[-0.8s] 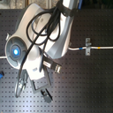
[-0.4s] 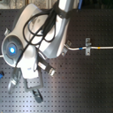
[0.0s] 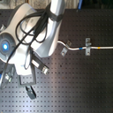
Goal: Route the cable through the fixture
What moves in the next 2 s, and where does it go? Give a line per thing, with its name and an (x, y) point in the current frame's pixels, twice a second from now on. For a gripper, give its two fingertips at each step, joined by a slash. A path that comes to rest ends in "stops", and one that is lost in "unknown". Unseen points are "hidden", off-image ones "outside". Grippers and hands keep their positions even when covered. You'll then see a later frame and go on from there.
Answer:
robot's right gripper: (31, 51)/(31, 50) (26, 49)/(26, 47) (24, 50)/(24, 49) (25, 53)/(25, 52) (25, 52)/(25, 51)

